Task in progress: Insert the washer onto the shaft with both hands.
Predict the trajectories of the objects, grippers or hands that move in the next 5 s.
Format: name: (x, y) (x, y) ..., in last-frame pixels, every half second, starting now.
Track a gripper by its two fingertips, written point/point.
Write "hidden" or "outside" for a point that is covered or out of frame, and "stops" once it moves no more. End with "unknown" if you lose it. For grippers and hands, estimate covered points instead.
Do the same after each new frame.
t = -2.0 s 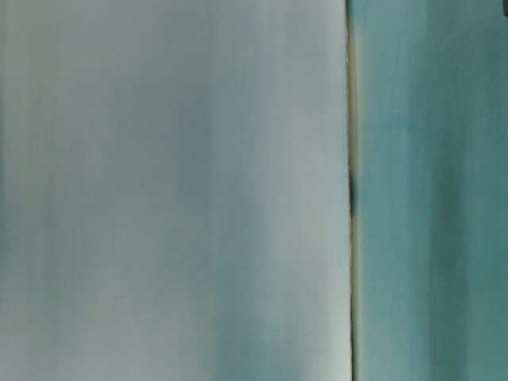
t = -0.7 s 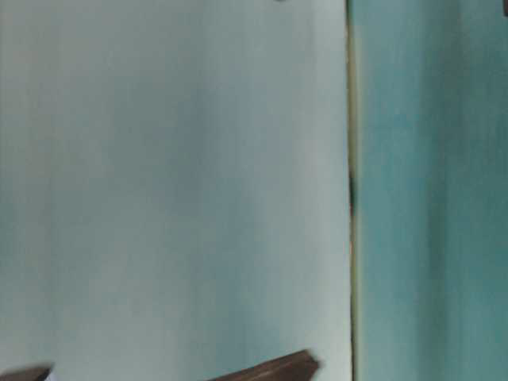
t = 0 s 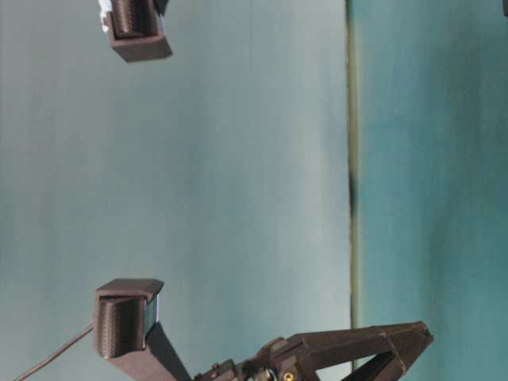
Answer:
left gripper: (431, 337)/(424, 326) (457, 346)/(431, 329) (480, 351)/(442, 330) (492, 343)/(467, 323) (504, 335)/(493, 315) (506, 335)/(506, 315) (506, 335)/(506, 316) (506, 335)/(506, 316) (506, 333)/(506, 315) (506, 329)/(506, 313) (506, 314)/(506, 310)
right gripper: outside outside (415, 13)/(408, 0) (441, 17)/(442, 0) (467, 20)/(475, 0) (486, 18)/(498, 0) (495, 17)/(506, 0) (499, 19)/(506, 0) (503, 14)/(506, 0) (503, 16)/(506, 0) (506, 8)/(506, 3)

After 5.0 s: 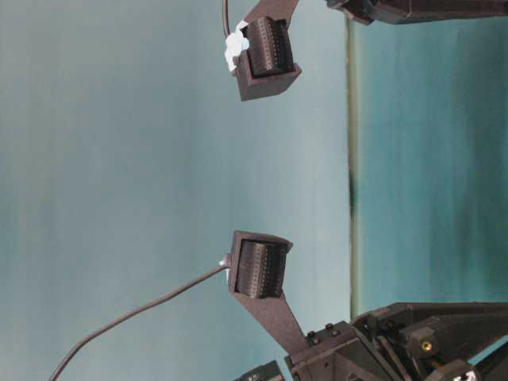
threaded metal shaft: hidden hidden hidden (404, 94) (361, 109) (327, 123) (322, 127) (332, 126) (339, 127) (332, 129) (334, 129)
silver ring washer: hidden hidden (483, 299) (393, 286) (327, 251) (291, 232) (280, 225) (274, 218) (271, 210) (281, 198) (291, 185)
left gripper: (506, 314)/(506, 310) (506, 314)/(506, 310) (489, 297)/(482, 293) (401, 284)/(392, 277) (331, 245)/(325, 241) (291, 224)/(288, 221) (279, 215)/(277, 214) (272, 208)/(271, 208) (268, 200)/(269, 202) (277, 187)/(278, 189) (288, 173)/(289, 176)
right gripper: (506, 8)/(506, 3) (506, 8)/(506, 3) (491, 22)/(492, 18) (416, 72)/(425, 67) (377, 89)/(386, 85) (343, 107)/(352, 103) (339, 114)/(347, 110) (350, 115)/(358, 111) (357, 116)/(365, 112) (351, 119)/(359, 115) (352, 120)/(360, 116)

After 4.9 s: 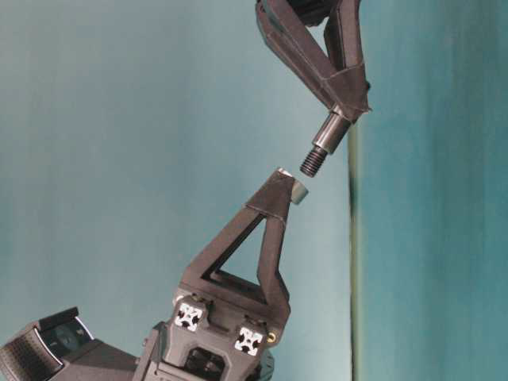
threaded metal shaft: (336, 129) (327, 132) (325, 136) (324, 136) (330, 137) (331, 137) (328, 137) (334, 136) (337, 136) stops
silver ring washer: (290, 186) (298, 183) (306, 161) (313, 155) (321, 133) (324, 133) (324, 136) (335, 135) (339, 134) stops
left gripper: (286, 173)/(287, 176) (295, 171)/(297, 175) (304, 148)/(306, 152) (310, 142)/(311, 145) (321, 116)/(322, 121) (323, 117)/(325, 121) (322, 121)/(326, 123) (321, 119)/(334, 133) (341, 171)/(348, 176) (342, 256)/(330, 246) (345, 283)/(327, 266)
right gripper: (354, 119)/(363, 115) (344, 124)/(352, 120) (341, 130)/(350, 127) (341, 130)/(349, 127) (344, 132)/(352, 129) (345, 131)/(354, 129) (343, 133)/(352, 131) (353, 131)/(362, 127) (357, 130)/(368, 126) stops

